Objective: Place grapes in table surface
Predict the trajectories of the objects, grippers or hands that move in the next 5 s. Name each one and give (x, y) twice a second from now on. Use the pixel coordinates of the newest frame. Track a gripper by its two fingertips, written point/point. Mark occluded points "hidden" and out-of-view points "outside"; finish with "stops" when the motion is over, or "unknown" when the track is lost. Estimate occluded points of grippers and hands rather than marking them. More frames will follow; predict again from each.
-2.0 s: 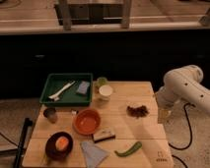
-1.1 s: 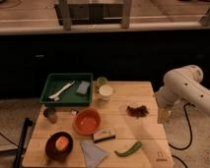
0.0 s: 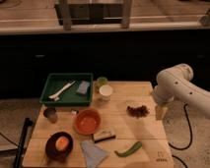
robot's right gripper: (158, 119)/(151, 97) (158, 118)/(149, 97) (157, 117)/(147, 97) (157, 117)/(147, 98) (156, 118)/(147, 99) (157, 118)/(148, 100) (157, 119)/(148, 100) (156, 119)/(147, 101) (156, 119)/(147, 101) stops

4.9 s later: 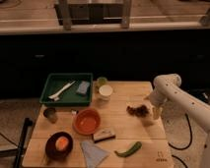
robot's right gripper: (155, 119)/(146, 102) (155, 119)/(145, 102) (154, 119)/(145, 102) (154, 120)/(144, 103) (153, 120)/(143, 104) (149, 121)/(138, 105) (144, 118)/(138, 110) (142, 114)/(141, 113) (141, 115)/(141, 114) (144, 113)/(143, 112) (144, 112)/(143, 111)

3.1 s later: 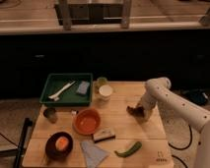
bunch of dark red grapes: (137, 111) (137, 112) (137, 113) (137, 114) (136, 114) (136, 115) (136, 116) (135, 117) (135, 117) stops
robot's right gripper: (143, 117)/(139, 111) (142, 115)/(141, 114) (142, 114)/(141, 113) (144, 113)/(143, 112) (144, 113)/(143, 112) (143, 114)/(142, 113) (141, 115)/(140, 114) (140, 116)/(139, 115) (139, 117)/(138, 116) stops

